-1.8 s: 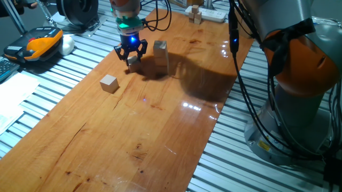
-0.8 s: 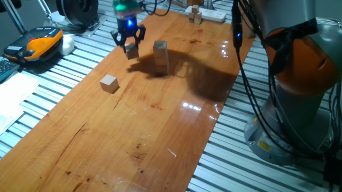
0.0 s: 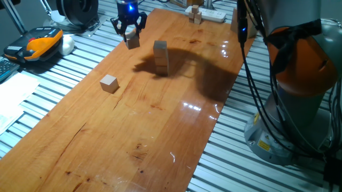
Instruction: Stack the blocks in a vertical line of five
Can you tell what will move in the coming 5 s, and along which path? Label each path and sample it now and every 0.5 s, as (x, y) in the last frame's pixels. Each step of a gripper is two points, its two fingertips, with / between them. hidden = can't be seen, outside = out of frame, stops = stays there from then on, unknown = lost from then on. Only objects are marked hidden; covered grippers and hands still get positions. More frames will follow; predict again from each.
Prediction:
wooden cube: (132, 41) (133, 37) (136, 36) (138, 35) (140, 35) (143, 34) (148, 33) (151, 33) (152, 33) (154, 33) (155, 34)
gripper: (125, 40)/(136, 38) (126, 36)/(137, 34) (129, 35)/(140, 32) (132, 34)/(143, 32) (133, 34)/(144, 31) (136, 34)/(148, 31) (141, 33)/(152, 31) (145, 32)/(157, 30) (145, 32)/(157, 31) (148, 31)/(160, 32) (150, 32)/(162, 32)

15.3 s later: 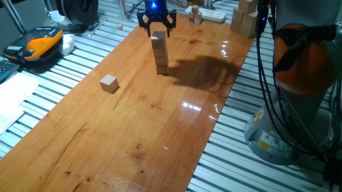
gripper: (151, 35)/(168, 36) (151, 35)/(168, 36) (149, 33)/(171, 34) (151, 33)/(173, 33) (152, 32)/(174, 33) (157, 35)/(170, 35) (160, 35)/(167, 35) (155, 35)/(171, 35) (152, 32)/(175, 32) stops

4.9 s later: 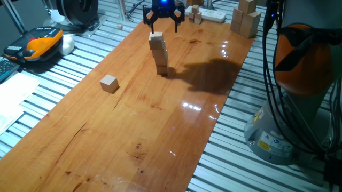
gripper: (153, 31)/(176, 30) (157, 34)/(170, 33) (161, 35)/(165, 35) (163, 35)/(163, 35) (161, 37)/(161, 37) (161, 38)/(161, 38) (158, 41)/(158, 41) (155, 45)/(155, 45) (148, 49)/(148, 49) (146, 50)/(146, 50) (143, 49)/(143, 49)

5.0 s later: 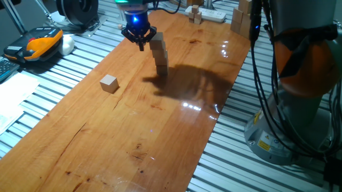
gripper: (143, 49)/(143, 49) (138, 50)/(138, 50) (136, 48)/(136, 48) (137, 46)/(137, 46) (139, 42)/(139, 42) (141, 41)/(141, 41) stops

